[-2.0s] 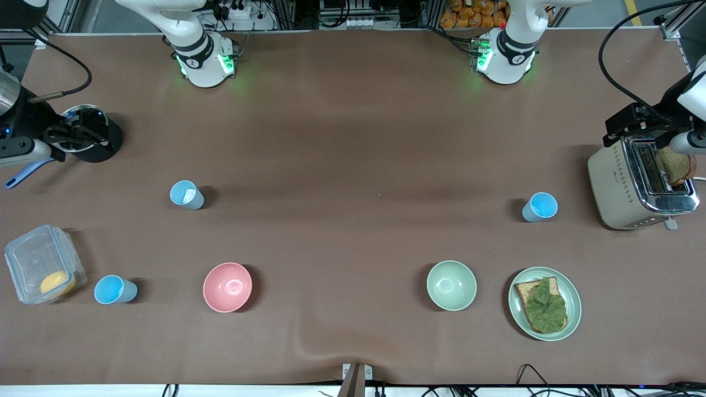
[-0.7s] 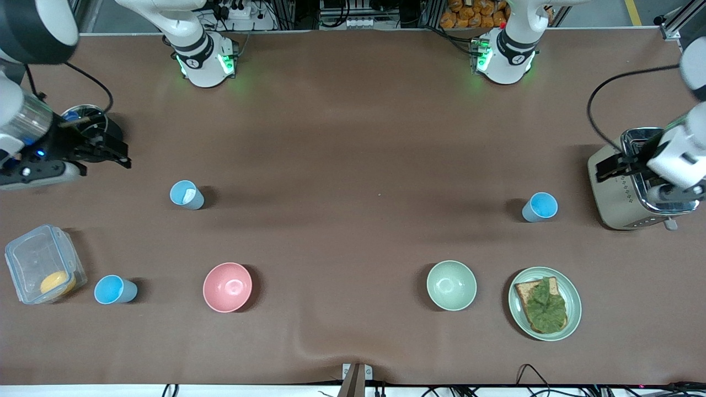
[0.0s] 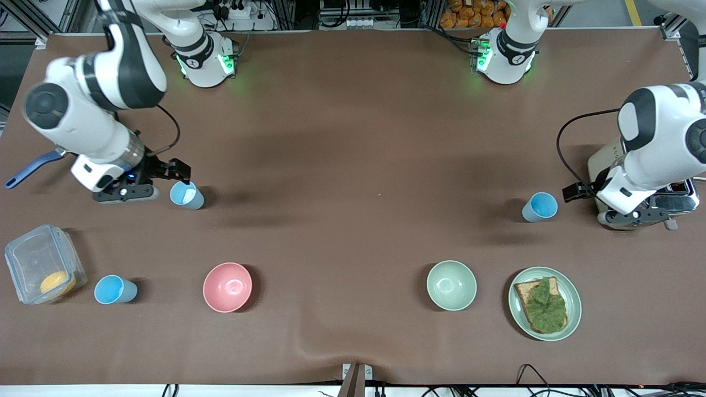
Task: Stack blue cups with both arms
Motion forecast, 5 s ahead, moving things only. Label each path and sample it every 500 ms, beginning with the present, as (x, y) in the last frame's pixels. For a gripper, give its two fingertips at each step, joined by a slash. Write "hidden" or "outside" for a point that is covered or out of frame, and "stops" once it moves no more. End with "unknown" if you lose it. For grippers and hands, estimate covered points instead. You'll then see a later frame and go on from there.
pale blue cup: (186, 195) (186, 195) (186, 195) (186, 195) (186, 195) (193, 193) (224, 185) (306, 167) (347, 165) stops
bright blue cup: (539, 207) (539, 207) (539, 207) (539, 207) (542, 210) (552, 217) (564, 214) (547, 210) (529, 207) (525, 207) (513, 206)
robot's left gripper: (567, 200)/(602, 198) (557, 206)/(589, 203) (550, 208)/(581, 206) (541, 208)/(569, 206) (547, 211)/(553, 210) (565, 219)/(567, 219) (578, 217)/(580, 217) (562, 212)/(563, 212) (542, 211)/(543, 211) (538, 211)/(540, 211) (525, 210)/(527, 210)
robot's right gripper: (151, 185)/(186, 181) (166, 190)/(198, 187) (177, 197)/(206, 194) (181, 197)/(206, 195) (193, 197)/(195, 197) (193, 195)/(194, 195) (226, 184)/(227, 184) (309, 165)/(309, 165) (353, 169)/(354, 169) (348, 172)/(357, 174) (329, 167)/(358, 175)

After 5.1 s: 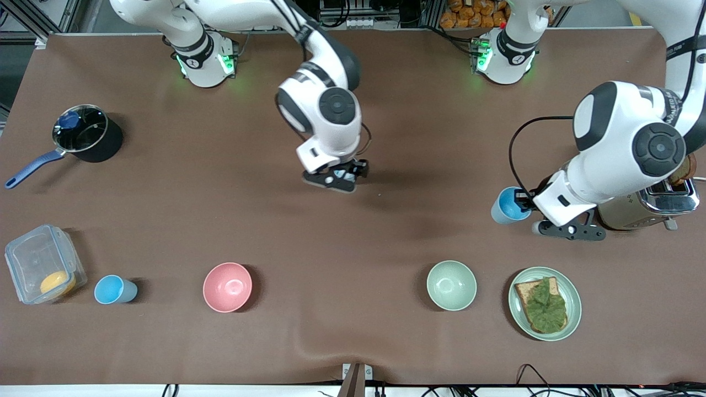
bright blue cup: (511, 206) (483, 199) (443, 183) (407, 163) (368, 150) (346, 153) (345, 162) stops
robot's left gripper: (523, 209)/(524, 209) (494, 202)/(495, 202) (452, 184)/(454, 184) (420, 162)/(422, 162) (378, 146)/(380, 146) (354, 147)/(355, 147) (355, 156)/(356, 155) (355, 160)/(356, 160) (346, 167)/(368, 163) (413, 202)/(446, 189) (524, 202)/(564, 192)
robot's right gripper: (323, 169)/(353, 176) (252, 179)/(289, 183) (152, 180)/(193, 181) (89, 175)/(132, 175) (72, 179)/(113, 178) (71, 180)/(113, 179) (74, 184)/(115, 183) stops

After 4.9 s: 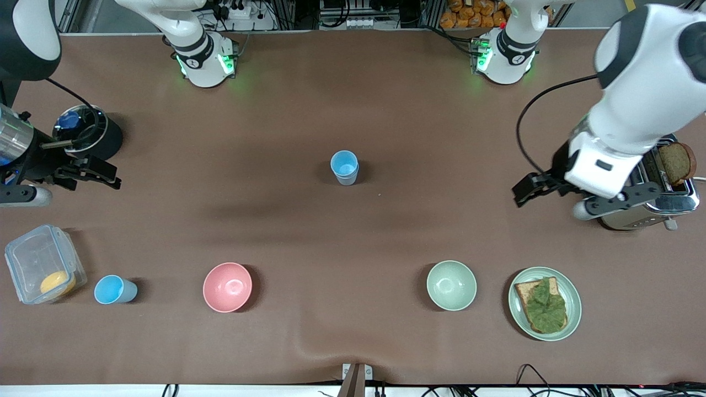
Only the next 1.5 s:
robot's left gripper: (517, 205)/(556, 194) (571, 175)/(616, 171) (596, 155)/(643, 152) (608, 145)/(655, 141)

